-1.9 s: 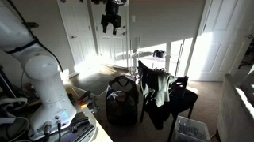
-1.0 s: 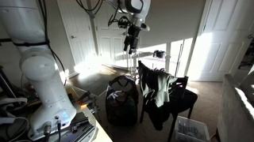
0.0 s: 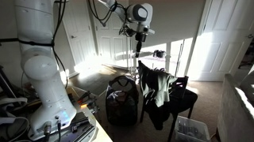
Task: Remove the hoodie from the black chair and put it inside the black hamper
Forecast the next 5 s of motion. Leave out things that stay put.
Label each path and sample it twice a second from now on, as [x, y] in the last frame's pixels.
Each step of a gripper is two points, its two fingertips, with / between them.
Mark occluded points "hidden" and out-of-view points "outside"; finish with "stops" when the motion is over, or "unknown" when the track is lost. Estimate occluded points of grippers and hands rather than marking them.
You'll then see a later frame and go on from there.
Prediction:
gripper: [137, 58]/[137, 57] [137, 56]/[137, 57] [143, 64]/[139, 63] [147, 76]/[139, 74] [148, 81]/[140, 80] [150, 79]/[144, 78] [158, 71]/[151, 71] [155, 70]/[148, 69] [153, 76]/[145, 74] [154, 77]/[146, 75] [154, 78]/[148, 77]

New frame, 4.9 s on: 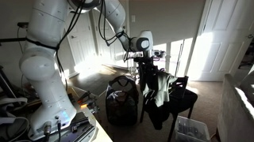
dark green hoodie: [158, 94] [158, 94] [157, 93] [152, 83] [148, 74] [141, 66] [131, 63] [126, 68] [126, 69] [125, 67] [123, 62]
gripper: [154, 78]/[147, 76] [153, 78]/[150, 77] [151, 77]/[150, 77] [144, 64]/[143, 64] [142, 52]/[141, 52] [136, 43]/[135, 43] [123, 43]/[122, 43] [122, 46]/[122, 47] [123, 48]/[122, 48] [121, 46]/[120, 46] [119, 40]/[119, 41]

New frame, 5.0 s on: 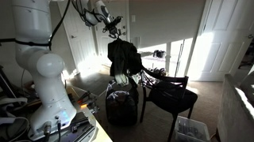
dark green hoodie: [123, 62] [121, 62] [116, 63] [111, 64] [111, 61] [110, 57] [111, 59] [112, 59] [114, 60] [116, 64] [118, 67]
gripper: [119, 40]/[119, 41] [119, 39]/[119, 40] [115, 42]/[114, 43] [111, 44]/[110, 44] [109, 39]/[108, 40] [108, 35]/[108, 36] [108, 37]/[108, 38] [109, 37]/[108, 38] [109, 35]/[108, 35] [111, 40]/[111, 41] [115, 44]/[115, 44]

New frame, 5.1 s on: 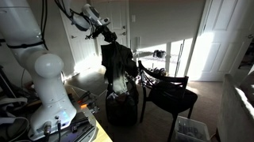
dark green hoodie: [119, 68] [118, 69] [116, 71] [115, 72] [113, 74] [115, 75] [117, 75] [119, 75] [122, 76] [122, 82] [122, 96]
gripper: [117, 44]/[116, 44] [120, 41]/[119, 41] [116, 46]/[116, 46] [112, 50]/[111, 50] [110, 55]/[109, 55] [111, 58]/[110, 58] [115, 59]/[115, 59] [119, 57]/[118, 57] [121, 56]/[121, 56] [123, 55]/[121, 55] [123, 53]/[118, 53]

